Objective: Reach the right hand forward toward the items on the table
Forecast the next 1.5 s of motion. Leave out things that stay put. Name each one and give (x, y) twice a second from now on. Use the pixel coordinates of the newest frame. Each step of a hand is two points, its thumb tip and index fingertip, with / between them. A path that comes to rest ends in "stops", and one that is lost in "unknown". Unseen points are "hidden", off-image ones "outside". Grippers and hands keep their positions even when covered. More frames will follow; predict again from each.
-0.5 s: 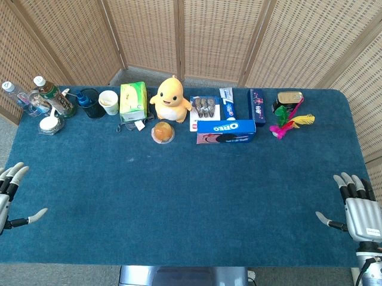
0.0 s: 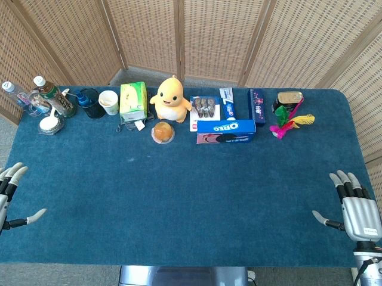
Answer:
right robot hand: (313, 211)/(331, 174) (285, 203)/(285, 176) (247, 202)/(237, 179) (216, 204)/(200, 185)

